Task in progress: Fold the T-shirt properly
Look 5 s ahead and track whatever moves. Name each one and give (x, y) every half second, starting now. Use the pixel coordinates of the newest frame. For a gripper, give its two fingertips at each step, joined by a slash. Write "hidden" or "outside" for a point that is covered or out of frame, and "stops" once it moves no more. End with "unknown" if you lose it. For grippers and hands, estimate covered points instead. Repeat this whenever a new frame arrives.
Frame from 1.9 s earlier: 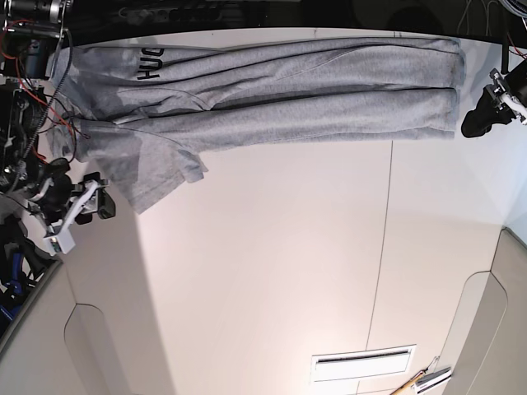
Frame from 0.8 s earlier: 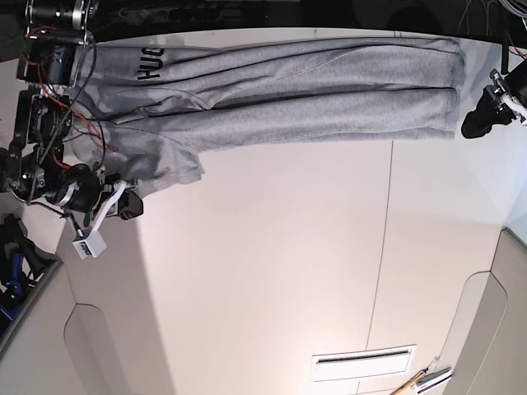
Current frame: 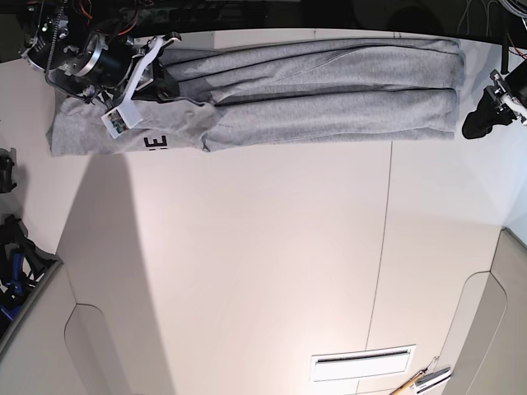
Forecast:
grey T-shirt with black lettering: (251, 95) (251, 95) (251, 95) (251, 95) (251, 95) (251, 95) (251, 95) (251, 96) (250, 98) (226, 97) (201, 96)
robot's left gripper: (473, 133)/(466, 133) (474, 134)/(466, 134) (488, 123)/(475, 125) (469, 88)/(458, 92) (458, 91)/(450, 94) (456, 88)/(446, 92) (456, 88)/(446, 92) (451, 96)/(446, 98) (448, 107)/(447, 107) (405, 120)/(403, 119) (292, 108)/(291, 106)
robot's right gripper: (168, 99)/(167, 100) (180, 101)/(157, 112) (168, 119)/(145, 129) (168, 121)/(145, 132) (168, 123)/(145, 134) (168, 123)/(145, 134) (168, 123)/(145, 134) (168, 123)/(145, 134) (148, 130)/(124, 139) (49, 138)/(26, 140) (15, 141)/outside

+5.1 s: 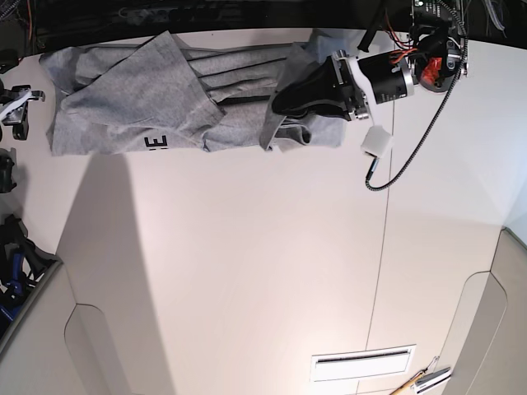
grey T-shirt with black lettering: (196, 95) (188, 95) (186, 94) (185, 93) (184, 93) (184, 93) (184, 93) (184, 93) (184, 93) (187, 96) (202, 98)
robot's left gripper: (280, 106)/(278, 104) (235, 118)/(233, 115) (211, 104)/(209, 102) (199, 102)/(190, 89) (198, 102)/(190, 89) (199, 102)/(190, 88) (199, 102)/(190, 88) (199, 102)/(191, 88) (199, 108)/(191, 95) (251, 130)/(241, 119) (377, 107)/(365, 102)
robot's right gripper: (17, 137)/outside (23, 120)/(4, 118) (26, 121)/(6, 120) (27, 123)/(8, 122) (28, 127)/(2, 125) (55, 120)/(40, 112) (66, 119)/(54, 110) (71, 117)/(61, 108) (69, 107)/(66, 105) (65, 116)/(64, 115) (70, 145)/(69, 145)

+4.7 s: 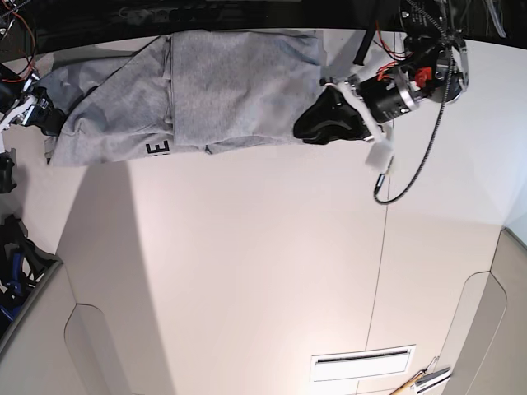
grey T-shirt with black lettering: (188, 97) (211, 98) (234, 99) (269, 92) (282, 86) (277, 88) stops
robot's left gripper: (307, 135)/(296, 127) (371, 95)/(364, 92) (351, 89)/(345, 86) stops
robot's right gripper: (59, 132)/(58, 132) (103, 147)/(102, 147) (217, 132)/(216, 133) (274, 110)/(273, 111) (326, 80)/(325, 81) (335, 92)/(321, 108) (332, 122)/(321, 136) (220, 185)/(220, 186) (289, 109)/(289, 109) (358, 76)/(358, 77) (302, 155)/(302, 155)

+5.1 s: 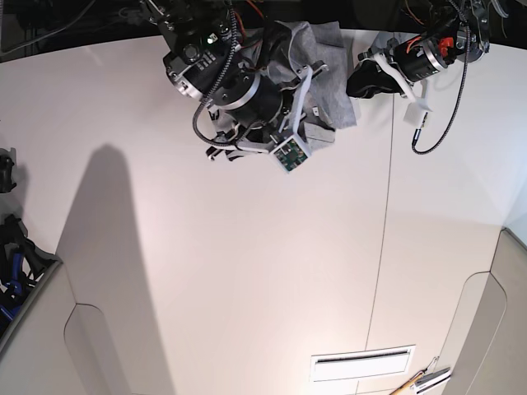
grey T-shirt with black lettering: (276, 88) (273, 88) (271, 88) (270, 88) (242, 115) (171, 183) (119, 190) (89, 147) (81, 140) stops
robot's left gripper: (351, 93)/(345, 90) (351, 93)/(345, 90) (351, 93)/(345, 90) (352, 95)/(345, 92) (376, 116)/(370, 114) (437, 142)/(430, 141) (444, 149)/(438, 147) (446, 153)/(440, 151) (446, 152)/(440, 150) stops
robot's right gripper: (288, 155)/(287, 155) (231, 148)/(231, 149) (230, 198)/(229, 198) (266, 102)/(266, 102) (265, 103)/(264, 103) (170, 172)/(170, 172) (106, 143)/(105, 143) (80, 97)/(79, 97) (76, 146)/(75, 145) (69, 210)/(68, 210) (86, 217)/(86, 217)

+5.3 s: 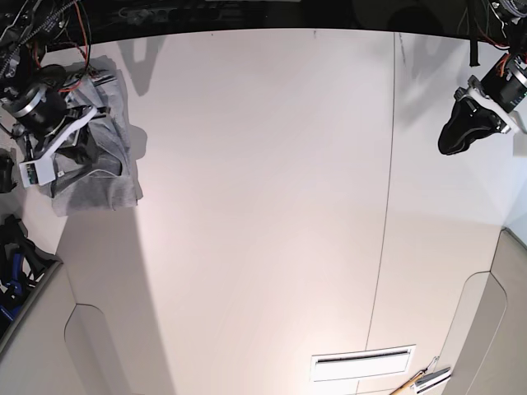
robot's left gripper: (445, 149)/(439, 146) (445, 149)/(439, 146) (445, 148)/(439, 146) (446, 150)/(440, 148) (447, 150)/(441, 148) (511, 73)/(505, 72) outside outside outside outside outside
robot's right gripper: (85, 158)/(85, 158) (103, 157)/(103, 157) (122, 183)/(122, 183) (122, 258)/(122, 258) (133, 244)/(132, 244) (109, 120)/(108, 120) outside outside outside outside (214, 9)/(214, 9)

